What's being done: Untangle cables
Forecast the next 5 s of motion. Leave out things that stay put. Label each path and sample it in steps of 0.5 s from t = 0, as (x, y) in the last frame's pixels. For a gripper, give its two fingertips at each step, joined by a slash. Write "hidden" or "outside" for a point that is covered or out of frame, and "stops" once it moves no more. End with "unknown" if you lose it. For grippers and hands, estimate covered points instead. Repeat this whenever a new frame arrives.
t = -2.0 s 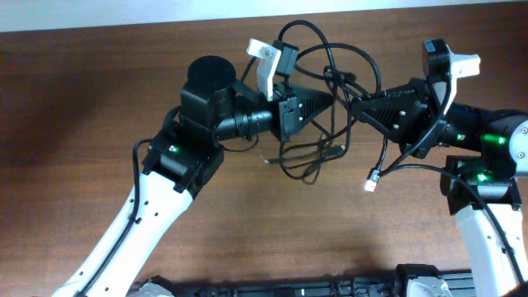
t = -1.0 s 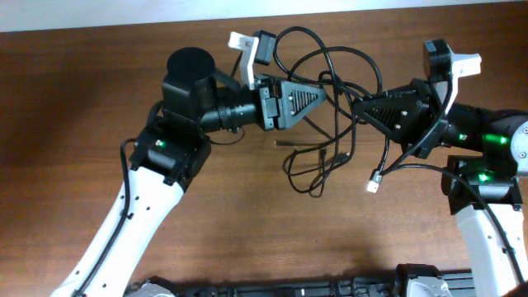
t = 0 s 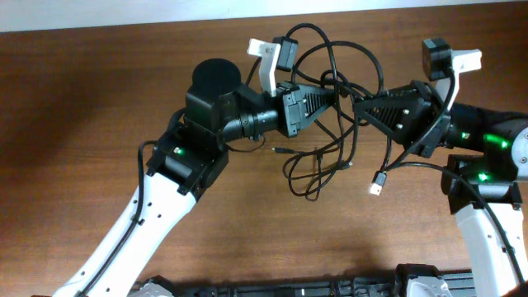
black cable with white-tipped plug: (334, 106) (298, 117) (284, 120) (282, 130) (293, 137) (302, 144) (297, 147) (294, 152) (289, 151) (272, 148) (266, 146)
long black cable: (334, 89) (300, 112) (286, 120) (284, 129) (292, 136) (300, 142) (295, 145) (292, 148) (286, 148) (274, 149) (268, 150)
short black cable: (322, 145) (287, 145) (275, 144) (273, 153) (282, 160) (290, 165) (287, 165) (285, 167) (282, 167) (270, 168) (265, 169)
robot's left gripper: (335, 95)/(335, 95) (293, 98)/(293, 98) (263, 95)/(263, 95) (262, 108)/(262, 108) (279, 119)/(279, 119) (291, 127)/(291, 127) (273, 129)/(273, 129) (263, 137)/(263, 137) (259, 133)/(259, 133) (215, 117)/(215, 117) (270, 110)/(270, 110)
robot's right gripper: (355, 107)/(354, 103) (358, 101)/(352, 87) (350, 88)/(360, 98) (322, 141)/(354, 115) (320, 149)/(337, 127) (326, 135)/(327, 134) (323, 135)/(323, 135) (321, 134)/(322, 133) (325, 129)/(325, 129) (339, 121)/(339, 121) (314, 147)/(337, 126)

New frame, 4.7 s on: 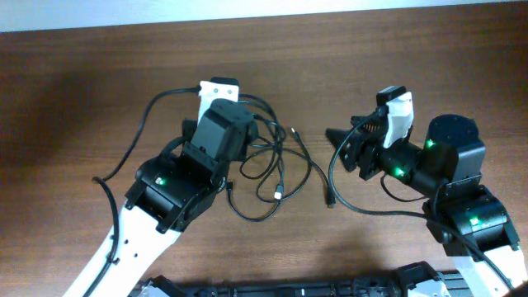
black cable with white-tipped plug: (262, 147) (268, 146) (274, 145) (275, 147) (273, 148) (272, 148) (271, 149) (272, 149) (273, 149) (274, 149) (312, 103)
long black cable: (268, 150) (269, 150) (269, 150) (265, 158) (261, 163) stops
short black cable: (262, 169) (267, 169) (271, 169) (273, 167) (274, 165) (274, 165) (274, 166) (274, 167) (273, 167) (272, 167) (272, 155)
robot's left gripper: (225, 115)/(225, 115) (275, 114)/(275, 114) (245, 120)/(245, 120) (225, 114)/(226, 114) (205, 110)/(253, 120) (164, 121)/(212, 114) stops
robot's right gripper: (326, 133)/(351, 120) (320, 137)/(321, 137) (324, 135)/(327, 133) (327, 139)/(350, 130) (317, 148)/(344, 132) (298, 123)/(322, 116) (275, 141)/(297, 140) (277, 143)/(296, 141) (283, 128)/(288, 130) (280, 126)/(281, 126) (301, 38)/(301, 37)

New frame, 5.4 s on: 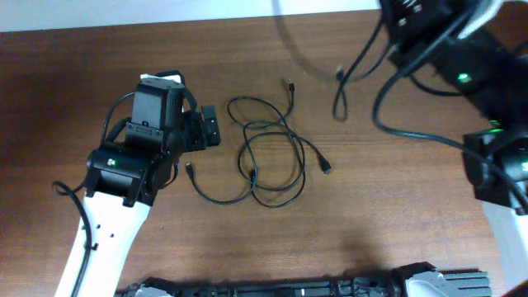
black cable with white-tipped plug: (351, 58) (441, 54) (484, 128) (517, 191) (512, 196) (507, 190) stops
robot's right gripper: outside outside outside outside outside outside (430, 97)/(461, 118) (311, 116)/(345, 114) (249, 142)/(281, 138) (227, 140)/(258, 139) (225, 139)/(250, 137)

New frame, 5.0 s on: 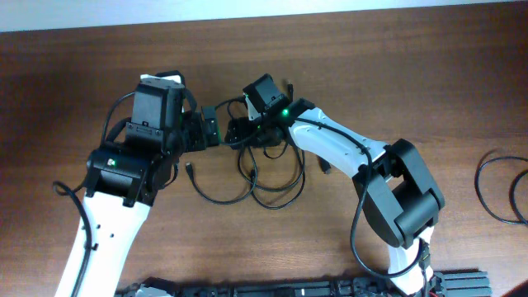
long black cable: (260, 165) (273, 143) (286, 121) (310, 100) (375, 83) (403, 88) (441, 130) (452, 132) (458, 132) (477, 162) (479, 148)
short black cable: (272, 144) (273, 143) (274, 142) (280, 143) (304, 146) (318, 148) stops
robot's right gripper: (225, 139)/(250, 137) (237, 140)/(250, 138) (266, 112)/(266, 112) (325, 8)/(325, 8) outside outside outside outside outside outside outside

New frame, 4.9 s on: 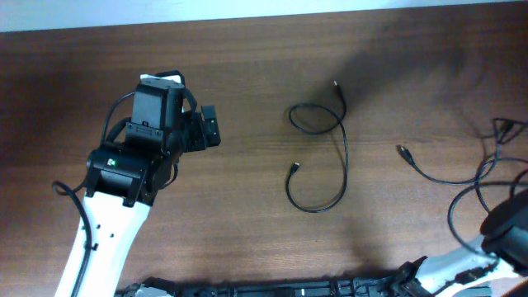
long black cable: (478, 155) (476, 130) (469, 111) stops
short black cable: (321, 148) (321, 148) (321, 148) (321, 148) (321, 148) (321, 144) (320, 109) (347, 81) (392, 57) (410, 55) (400, 73)
robot's right gripper: outside (502, 64)/(525, 91) (486, 41)/(489, 56) (395, 78)/(418, 89) (330, 107)/(358, 100) (319, 128)/(339, 121) (329, 120)/(330, 120) outside outside (431, 5)/(431, 5) (412, 47)/(450, 50)

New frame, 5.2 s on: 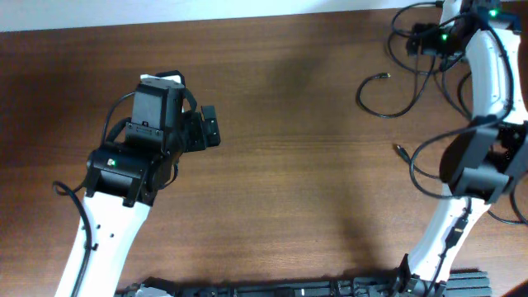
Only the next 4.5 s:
robot's left gripper: (164, 124)/(211, 117) (164, 124)/(211, 117) (164, 124)/(211, 117) (164, 124)/(211, 117) (164, 124)/(211, 117) (164, 124)/(211, 117) (164, 124)/(211, 117) (164, 124)/(211, 117) (160, 131)/(207, 124) (156, 139)/(201, 133)
robot's right gripper: (408, 41)/(446, 45) (404, 36)/(447, 37) (372, 96)/(416, 95) (351, 108)/(394, 98) stops

